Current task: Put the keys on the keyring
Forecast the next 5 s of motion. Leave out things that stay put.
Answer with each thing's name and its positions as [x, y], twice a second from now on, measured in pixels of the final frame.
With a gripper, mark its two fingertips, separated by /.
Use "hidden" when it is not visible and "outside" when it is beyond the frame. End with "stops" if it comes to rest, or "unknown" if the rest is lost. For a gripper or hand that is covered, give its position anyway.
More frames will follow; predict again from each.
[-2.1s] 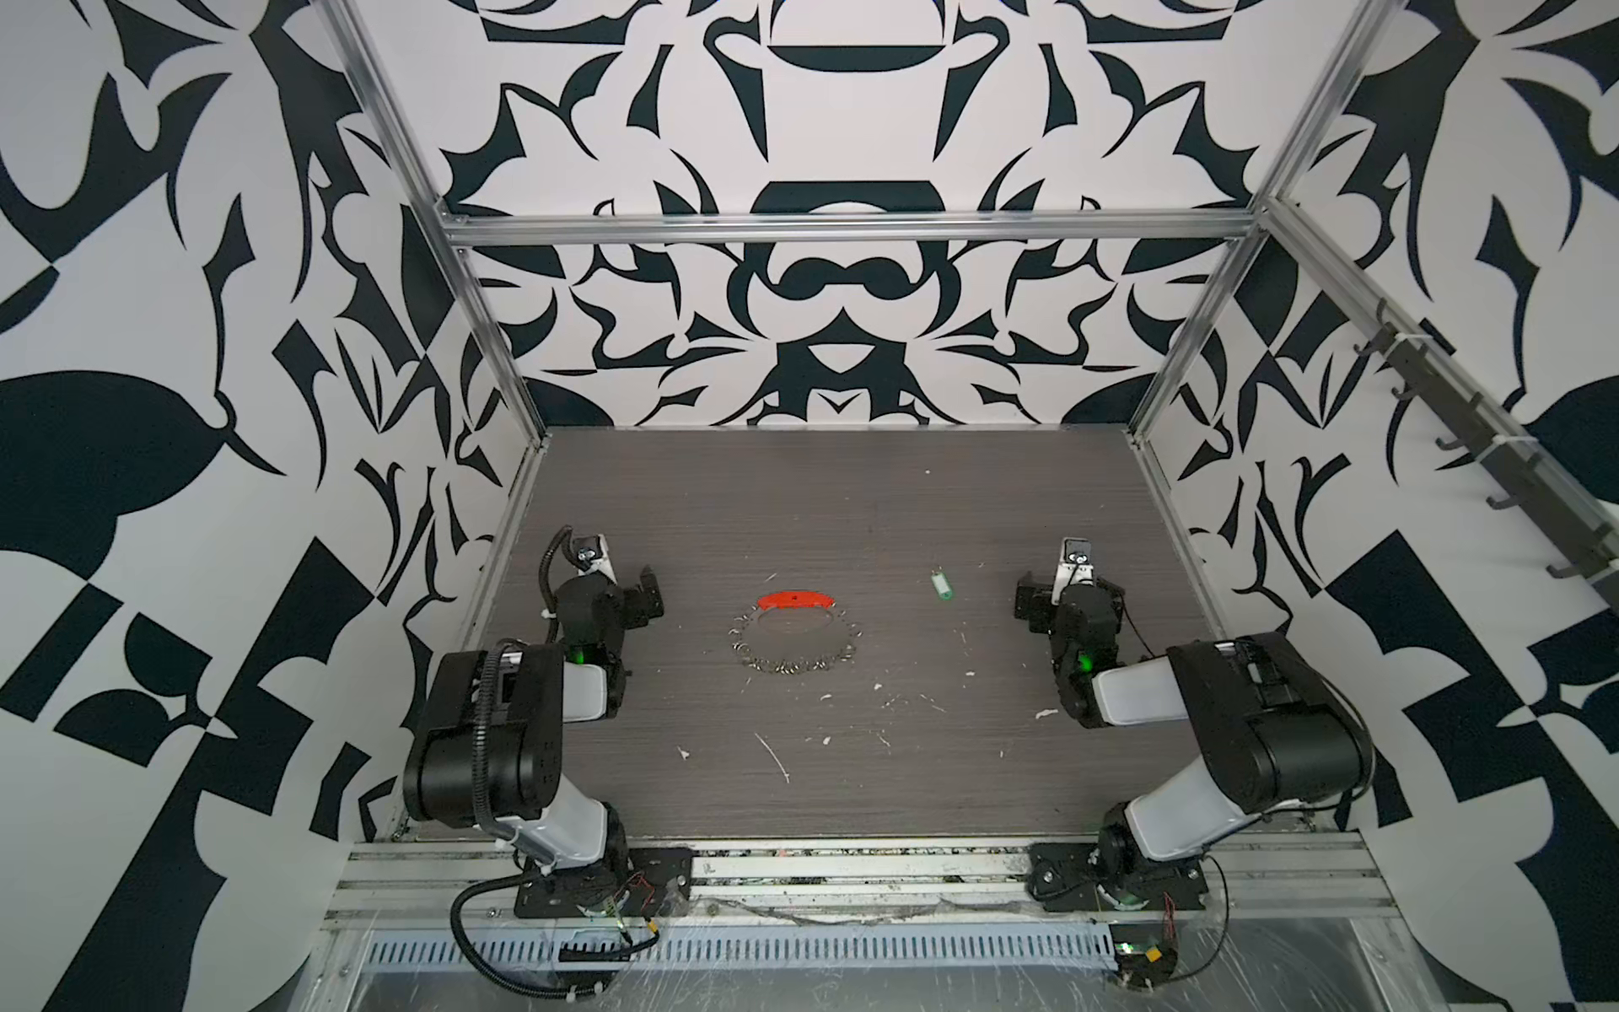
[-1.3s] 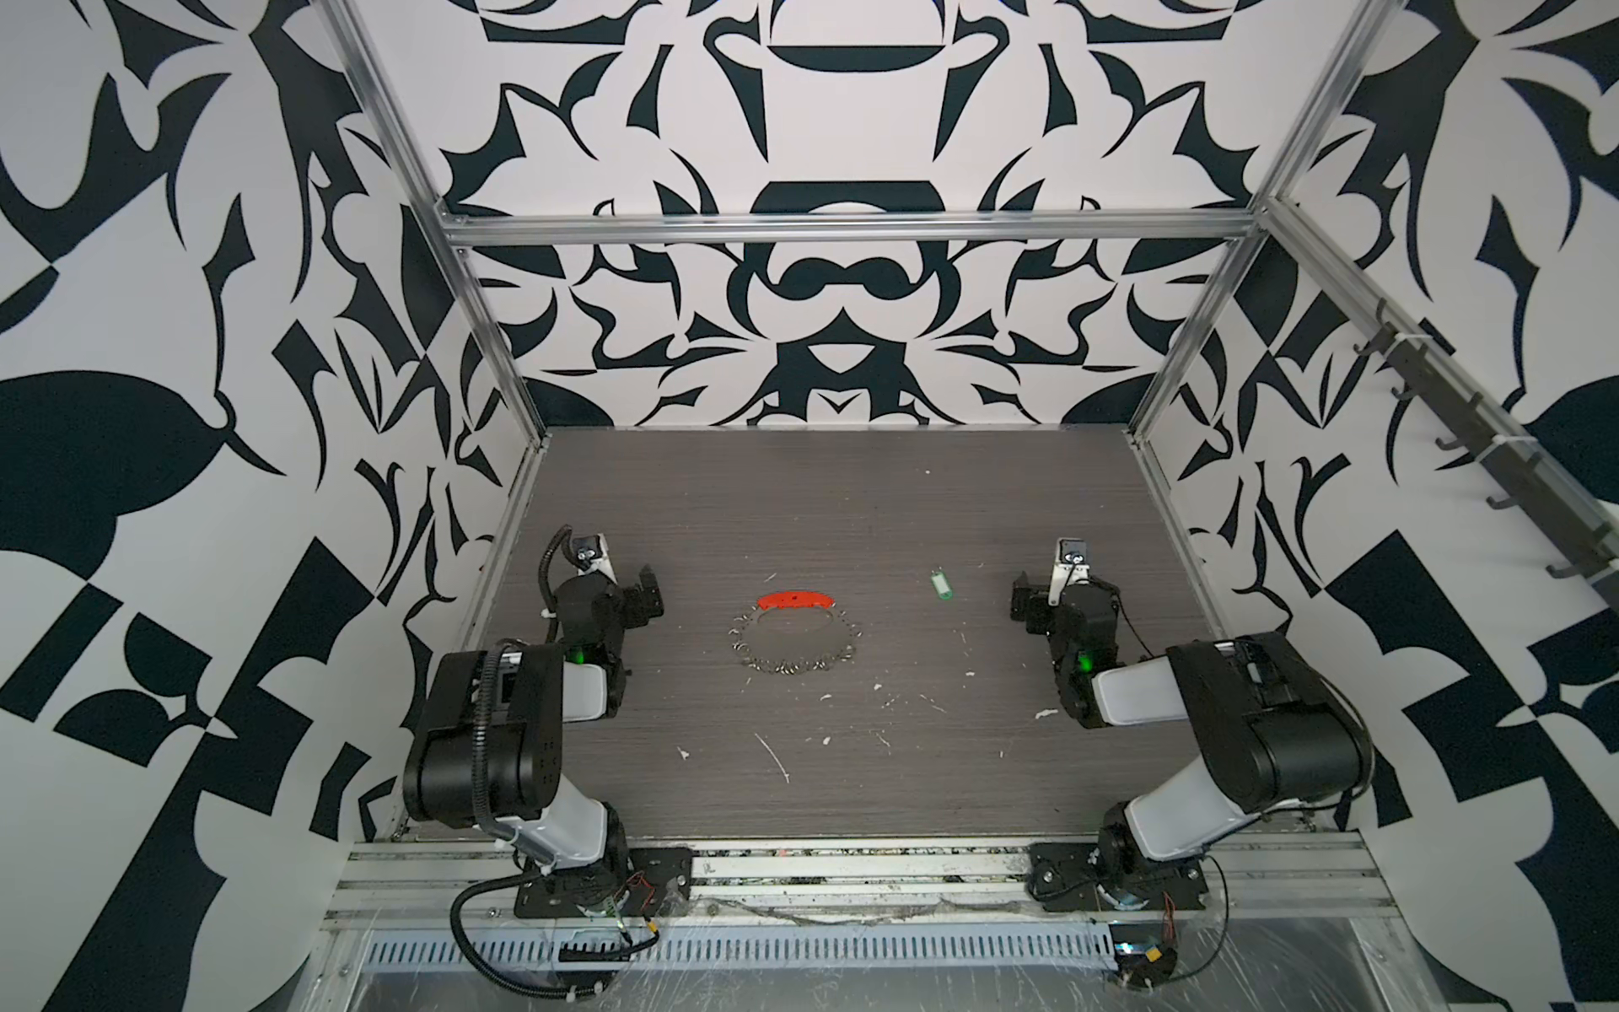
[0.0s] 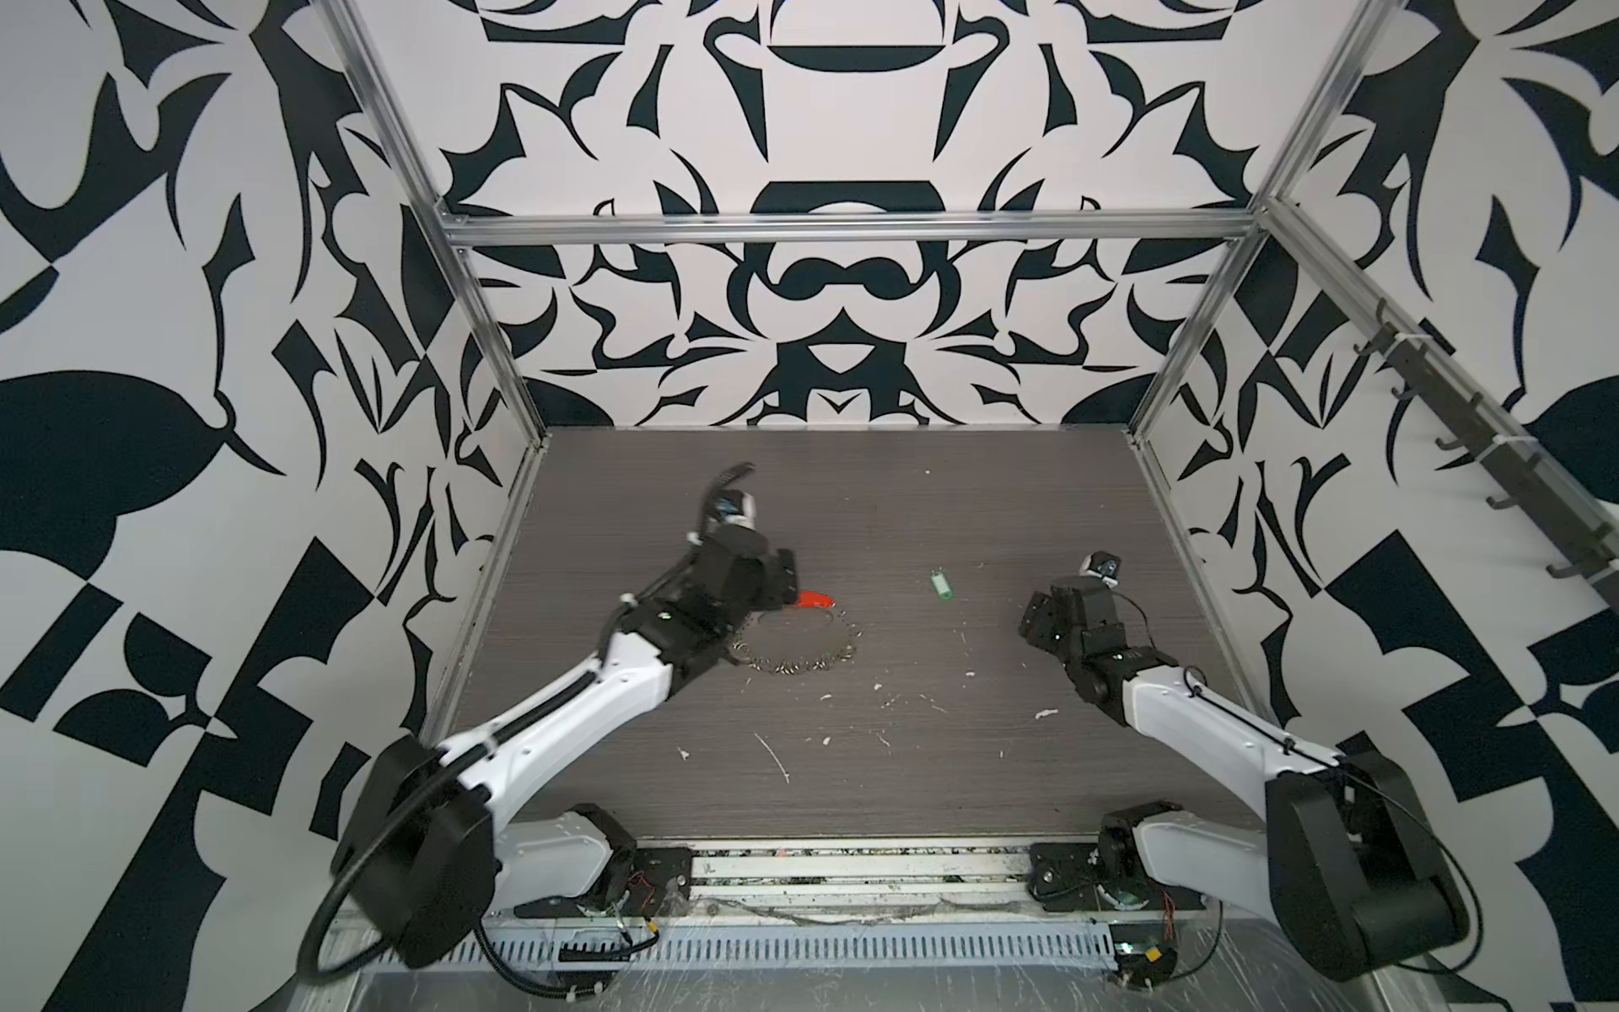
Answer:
large keyring with red handle: [794, 630] [794, 630] [794, 630] [794, 630] [794, 630] [794, 630] [794, 630] hidden [865, 627] [844, 696] [847, 713]
robot's left gripper: [735, 556]/[791, 555] [865, 592]/[893, 607] [866, 626]/[891, 641] [848, 636]/[870, 650] [848, 632]/[860, 640] [852, 633]/[852, 634] [849, 624]/[849, 624] [843, 612]/[843, 612] [861, 595]/[861, 595] [859, 558]/[859, 558] [853, 645]/[861, 649]
robot's right gripper: [1035, 605]/[1083, 625] [1022, 599]/[1065, 617] [1020, 602]/[1062, 620] [1019, 603]/[1062, 620] [1018, 603]/[1060, 620] [1016, 603]/[1058, 620] [1016, 603]/[1058, 620] [1001, 591]/[1039, 603] [944, 572]/[965, 571] [918, 591]/[942, 592] [956, 670]/[988, 676]

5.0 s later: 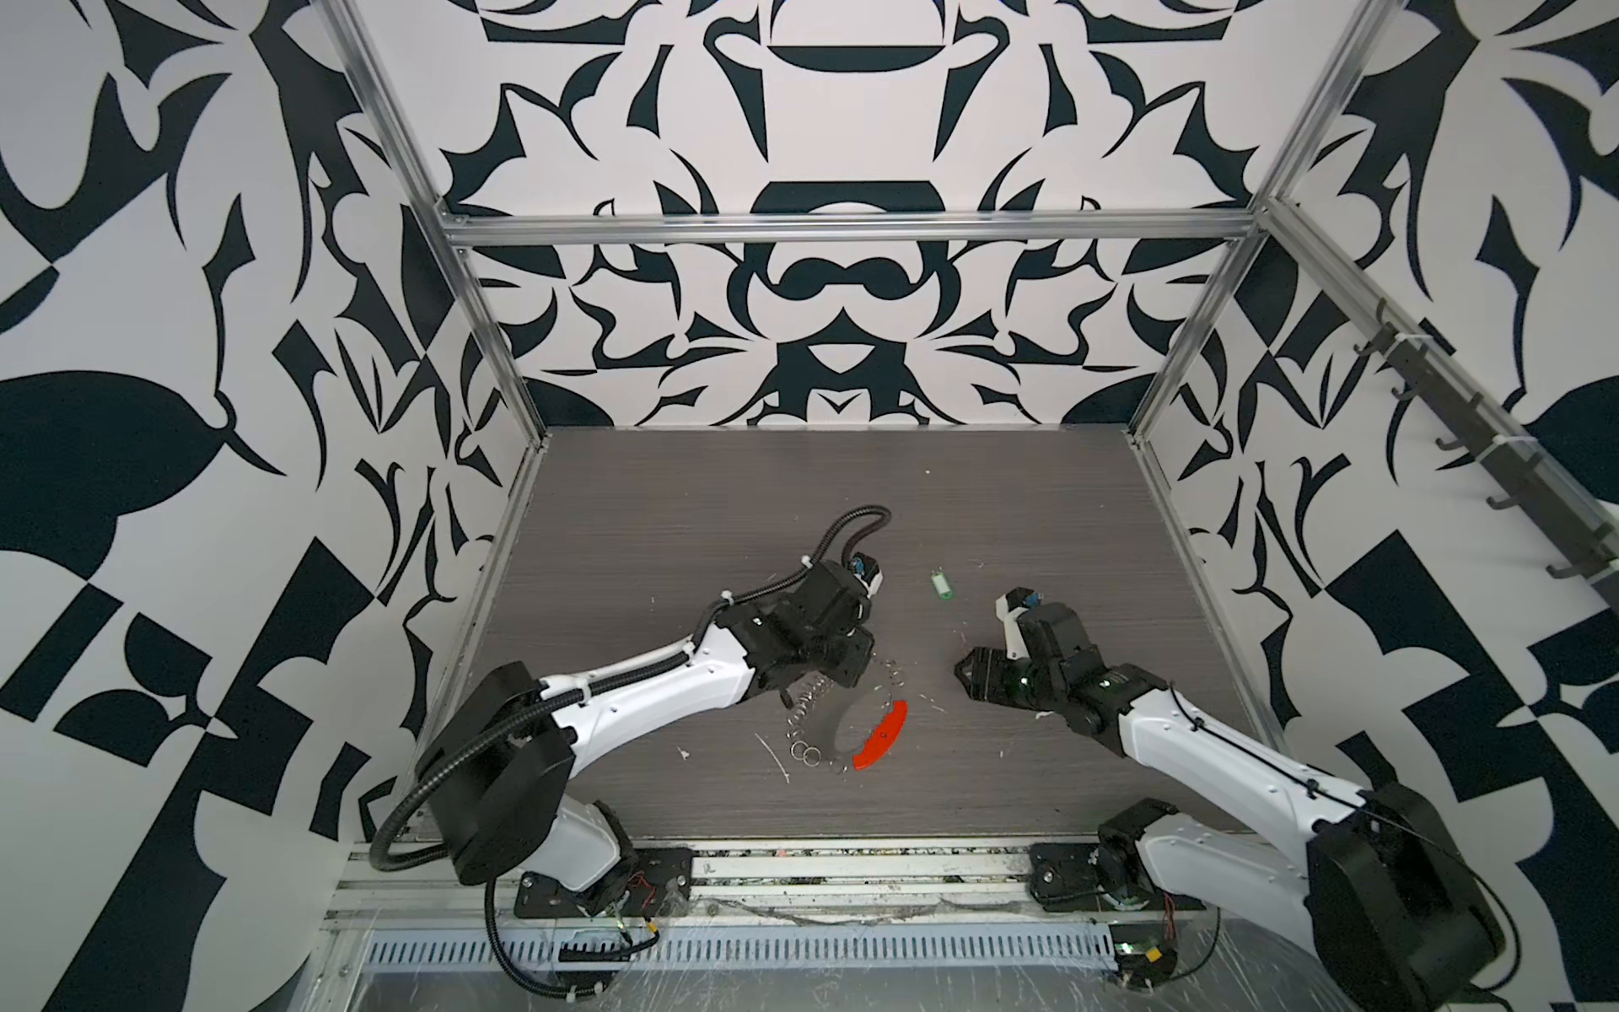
large keyring with red handle: [847, 713] [847, 704] [847, 688] [863, 633] [851, 603] [847, 596] [846, 599] [821, 600] stops
robot's left gripper: [854, 638]/[863, 642] [818, 715]/[829, 717] [836, 663]/[844, 663] [852, 595]/[857, 595] [815, 591]/[832, 587] [852, 641]/[868, 634] [846, 659]/[861, 650] [776, 636]/[790, 626] [749, 580]/[770, 574] [844, 561]/[856, 569] [837, 540]/[843, 552]
robot's right gripper: [956, 670]/[988, 676] [942, 678]/[974, 684] [923, 676]/[950, 682] [861, 680]/[886, 684] [900, 616]/[929, 621] [862, 544]/[888, 553] [841, 547]/[865, 558] [827, 620]/[850, 631] [865, 577]/[891, 585] [943, 584]/[972, 593] [948, 582]/[981, 590]

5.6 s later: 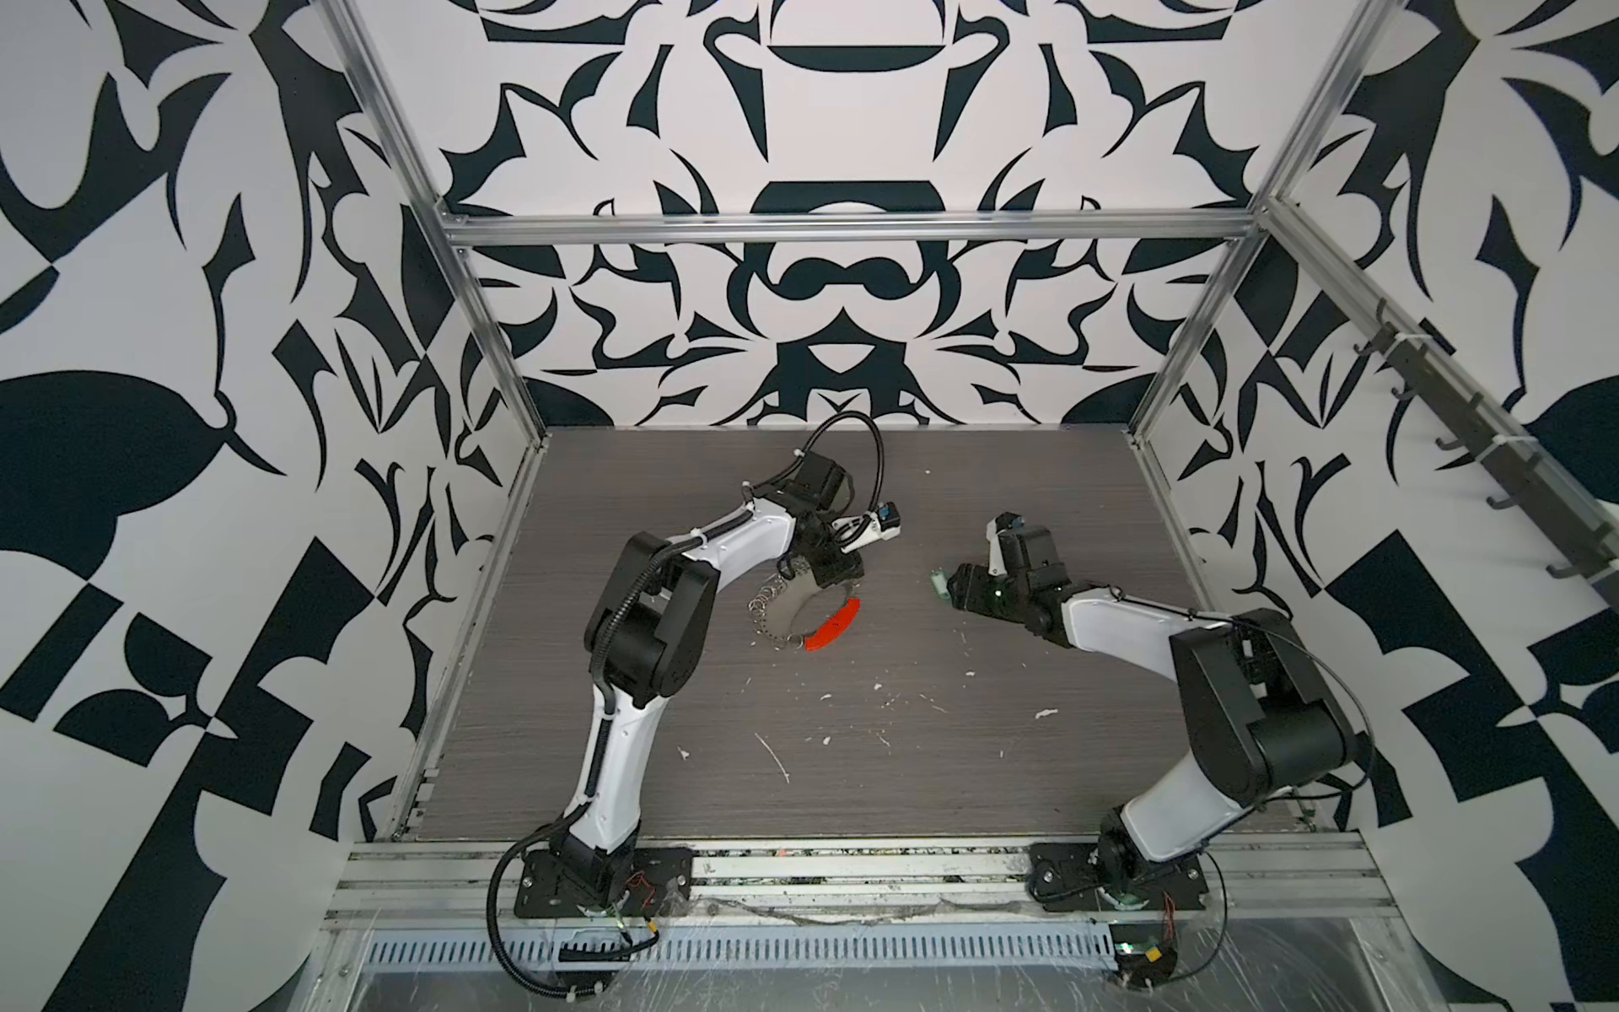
large keyring with red handle: [809, 602] [809, 602] [811, 602] [854, 564] [906, 509] [893, 484] [870, 486] [852, 484] stops
robot's left gripper: [854, 559]/[860, 573] [850, 561]/[855, 574] [852, 562]/[852, 562] [864, 529]/[864, 529] [895, 472]/[895, 472] [882, 430]/[882, 430] [856, 429]/[856, 429] stops
robot's right gripper: [949, 584]/[982, 592] [948, 583]/[979, 591] [950, 580]/[981, 588] [948, 566]/[976, 576] [906, 499]/[925, 505] [894, 493]/[913, 497] [904, 432]/[919, 438] [892, 420]/[900, 426] [886, 410]/[892, 418] [877, 415]/[882, 424] [862, 420]/[865, 426]

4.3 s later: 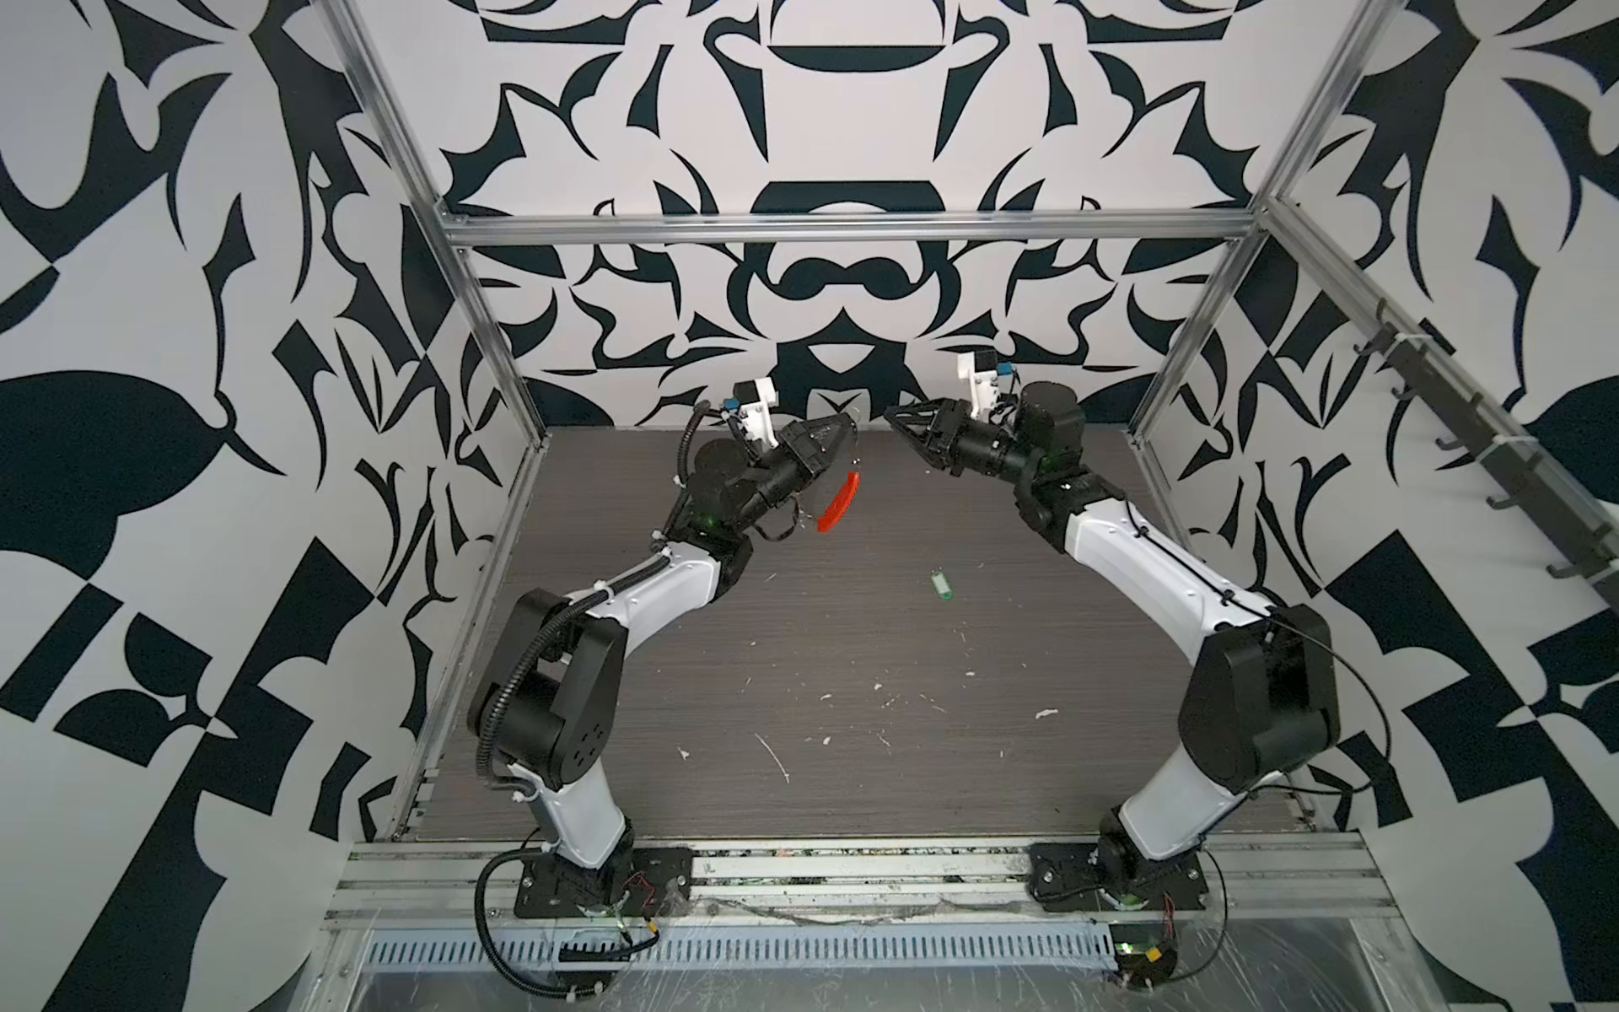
large keyring with red handle: [830, 476] [841, 481] [862, 477] [871, 472] [863, 487] [855, 509] stops
robot's left gripper: [848, 417]/[848, 417] [853, 419]/[853, 419] [858, 418]/[858, 418] [857, 416]/[857, 416] [856, 433]/[863, 428] [851, 469]/[861, 481] [840, 462]/[848, 475] [849, 452]/[856, 465] [839, 447]/[846, 457] stops
robot's right gripper: [884, 413]/[890, 422] [866, 416]/[870, 424] [861, 416]/[863, 419] [857, 414]/[857, 414] [866, 423]/[866, 423] [876, 466]/[877, 466] [868, 464]/[868, 463] [859, 454]/[859, 454] stops

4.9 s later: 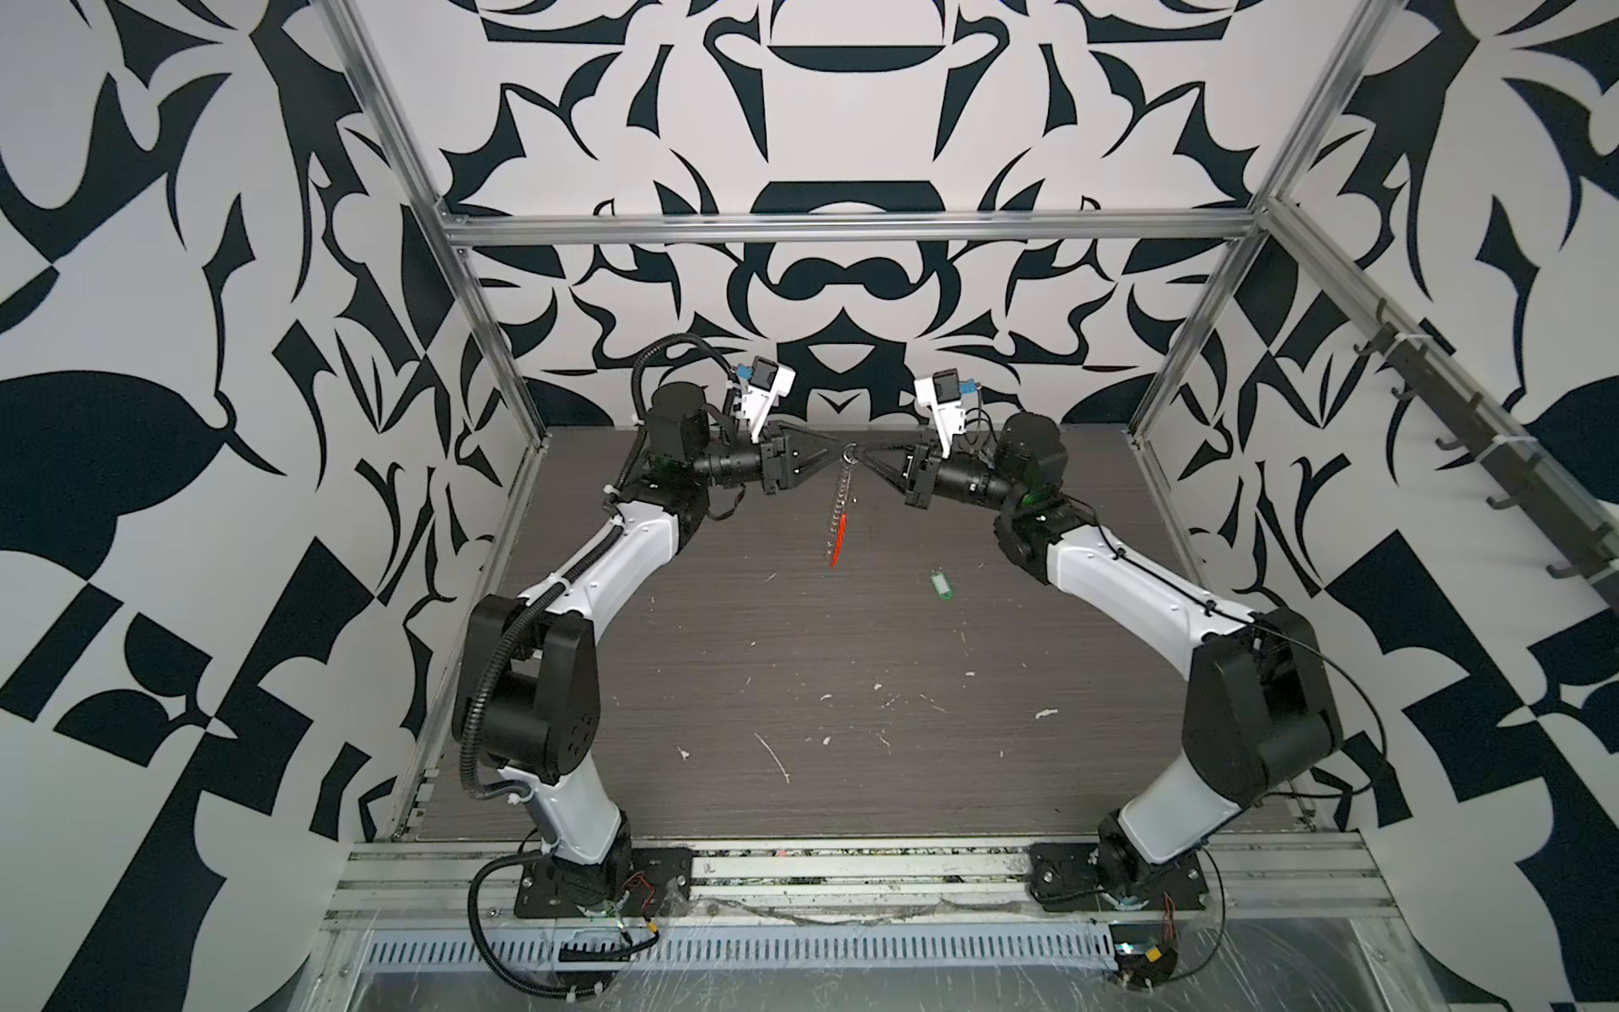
large keyring with red handle: [842, 509] [842, 509] [843, 515] [836, 512] [827, 509] [831, 507] [836, 506] [834, 509] [844, 525] [850, 539] [845, 547]
robot's left gripper: [840, 444]/[844, 451] [839, 448]/[843, 453] [845, 447]/[848, 453] [848, 451]/[848, 451] [839, 450]/[842, 454] [833, 448]/[835, 451] [837, 450]/[839, 452] [841, 450]/[842, 450] [843, 470]/[843, 470] [846, 487]/[846, 487] [837, 506]/[837, 506]
robot's right gripper: [853, 451]/[853, 451] [852, 452]/[852, 452] [850, 450]/[850, 450] [843, 450]/[843, 450] [841, 451]/[842, 451] [841, 450]/[841, 450] [839, 447]/[839, 447] [840, 445]/[840, 445] [856, 448]/[862, 442] [932, 459]/[950, 460] [954, 586]/[980, 590]

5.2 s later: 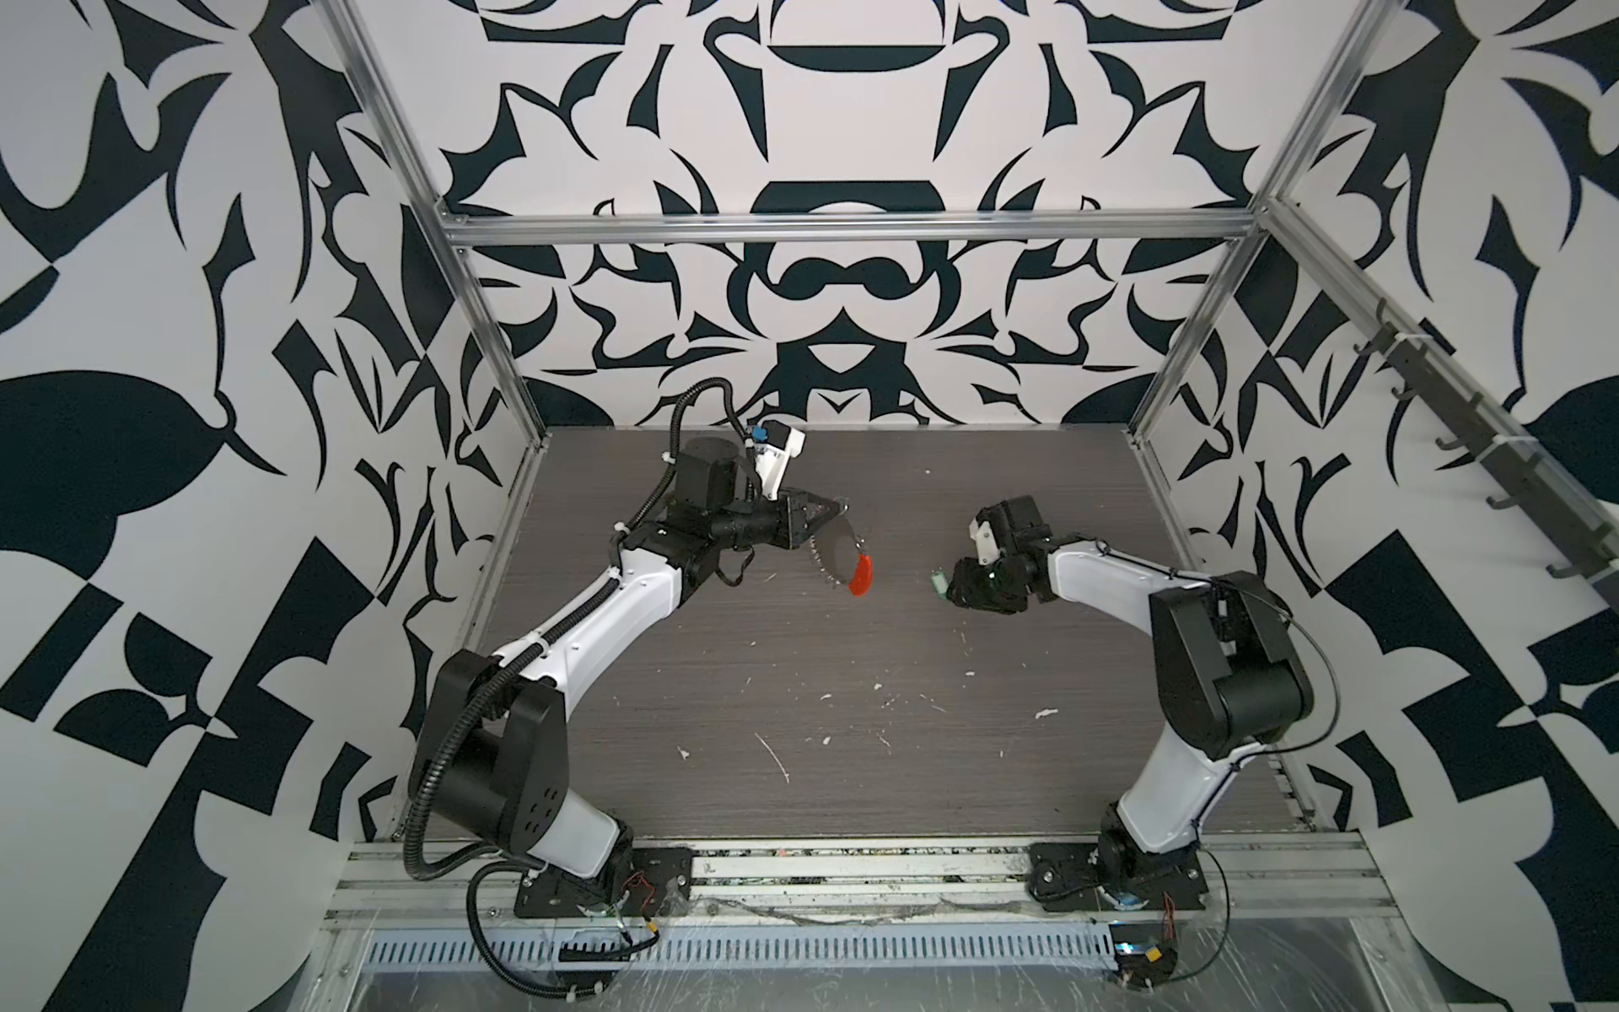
robot's right gripper: [948, 595]/[973, 599] [926, 586]/[949, 593] [910, 581]/[932, 587] [933, 571]/[962, 579] [909, 579]/[936, 589] [902, 575]/[928, 582] [917, 538]/[943, 548] [918, 562]/[938, 572] [925, 569]/[945, 578] [925, 586]/[952, 585] [932, 576]/[950, 569]

